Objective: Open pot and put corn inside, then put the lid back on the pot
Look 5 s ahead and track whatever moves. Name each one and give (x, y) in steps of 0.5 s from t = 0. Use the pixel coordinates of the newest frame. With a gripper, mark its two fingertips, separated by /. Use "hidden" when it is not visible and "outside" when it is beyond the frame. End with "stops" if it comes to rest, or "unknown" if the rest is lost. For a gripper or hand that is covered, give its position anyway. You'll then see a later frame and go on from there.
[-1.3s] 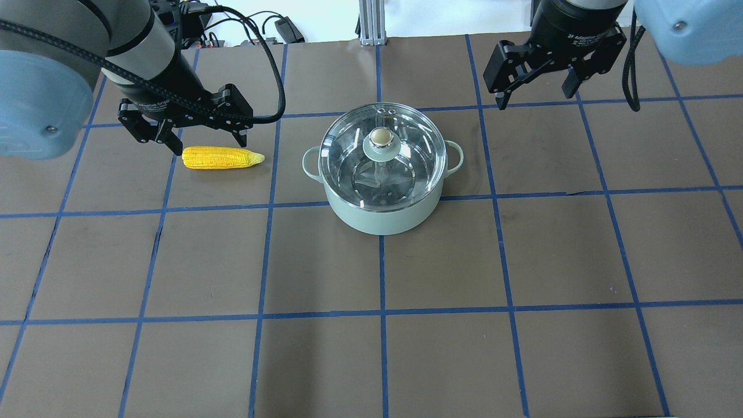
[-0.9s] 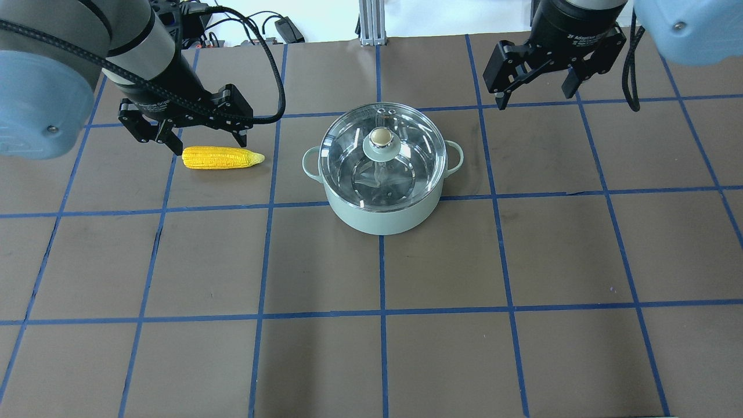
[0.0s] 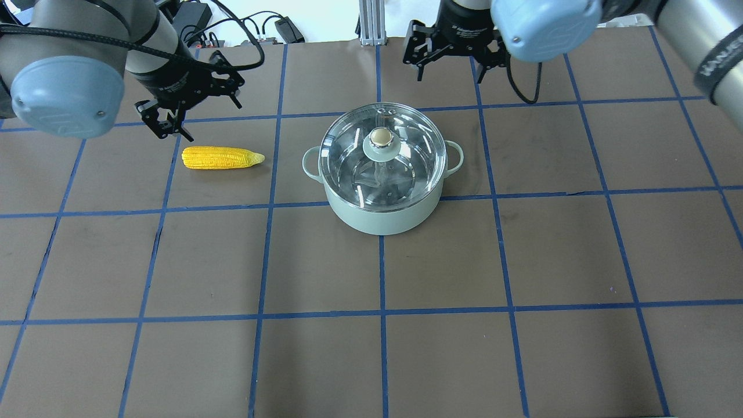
yellow corn cob: (222, 158) (222, 158) (222, 158) (222, 158) (222, 158) (222, 158) (222, 158) (217, 144) (228, 115) (294, 104) (360, 122)
glass pot lid with knob: (382, 156) (382, 156) (382, 156) (382, 156) (383, 156) (381, 155) (382, 149) (487, 118) (564, 104) (584, 106) (587, 109)
robot's left gripper: (193, 136)/(236, 106) (174, 142)/(198, 102) (195, 154)/(212, 118) (208, 158)/(223, 125) (209, 160)/(221, 128) (210, 168)/(221, 136) (209, 170)/(220, 142) (209, 159)/(215, 143) (203, 122)/(208, 103) (274, 105)/(280, 90) (342, 125)/(349, 110)
robot's right gripper: (427, 74)/(479, 78) (370, 101)/(417, 110) (361, 122)/(407, 130) (364, 133)/(408, 141) (369, 137)/(404, 143) (371, 139)/(394, 143) (377, 126)/(402, 129) (467, 96)/(495, 96) (556, 86)/(587, 82) (569, 90)/(599, 85) (571, 93)/(601, 88)

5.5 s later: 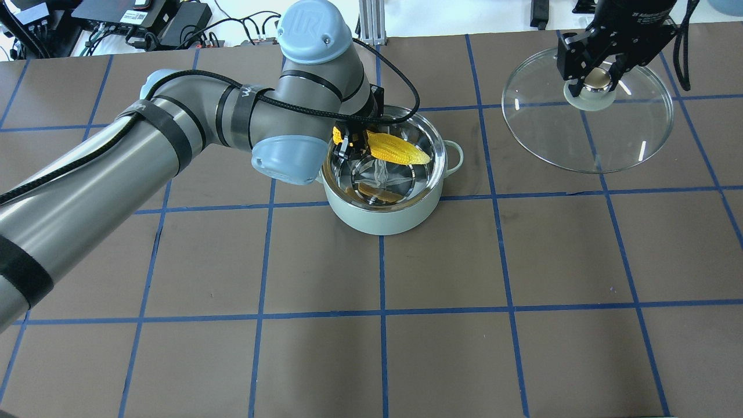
yellow corn cob: (384, 146) (384, 158) (382, 167) stops
glass pot lid with knob: (587, 109) (587, 109) (587, 109) (585, 107) (545, 103) (497, 99) (422, 112) (379, 136) (379, 146) (382, 153) (382, 154)
robot's left gripper: (367, 151)/(374, 137) (368, 164)/(375, 151) (363, 168)/(378, 136) (357, 161)/(379, 122) (311, 126)/(345, 92) (226, 110)/(270, 88) (156, 114)/(211, 105) (144, 114)/(203, 105) (176, 120)/(232, 111) (205, 127)/(259, 118) (184, 142)/(241, 138)
robot's right gripper: (571, 93)/(601, 89) (571, 94)/(601, 89) (571, 94)/(601, 89) (570, 93)/(600, 89) (555, 84)/(585, 82) (493, 79)/(522, 81) (411, 92)/(438, 96) (368, 113)/(393, 119) (369, 124)/(393, 129) (372, 136)/(396, 140) (372, 137)/(396, 141)

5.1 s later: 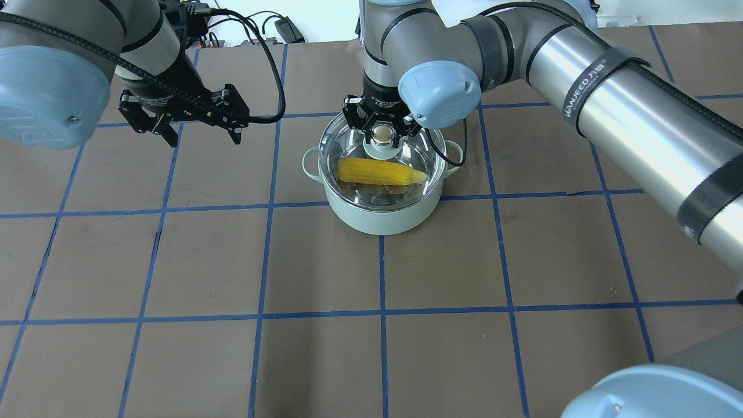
robot's left gripper: (179, 143)/(237, 139) (175, 147)/(234, 144) (177, 148)/(235, 145) (179, 148)/(236, 145) (183, 149)/(240, 145) (185, 150)/(242, 146) (186, 151)/(242, 147) (186, 152)/(243, 148) (186, 153)/(243, 149) (187, 154)/(243, 149) (189, 160)/(244, 156)
robot's right gripper: (372, 137)/(396, 141) (368, 137)/(397, 142) (361, 130)/(407, 137) (424, 99)/(476, 100) (497, 94)/(558, 88) (501, 102)/(562, 94) stops

